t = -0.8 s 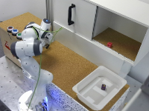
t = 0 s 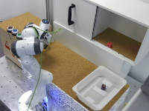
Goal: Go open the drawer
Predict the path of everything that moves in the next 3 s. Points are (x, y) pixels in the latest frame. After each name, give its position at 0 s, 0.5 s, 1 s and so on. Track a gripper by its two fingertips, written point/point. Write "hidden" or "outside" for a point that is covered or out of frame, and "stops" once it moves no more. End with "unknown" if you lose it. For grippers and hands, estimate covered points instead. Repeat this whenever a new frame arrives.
gripper: (44, 43)/(38, 39) (44, 43)/(38, 39) (42, 42)/(40, 40) (43, 42)/(41, 41) (47, 45)/(46, 43) (53, 49)/(52, 47) (58, 52)/(56, 50)

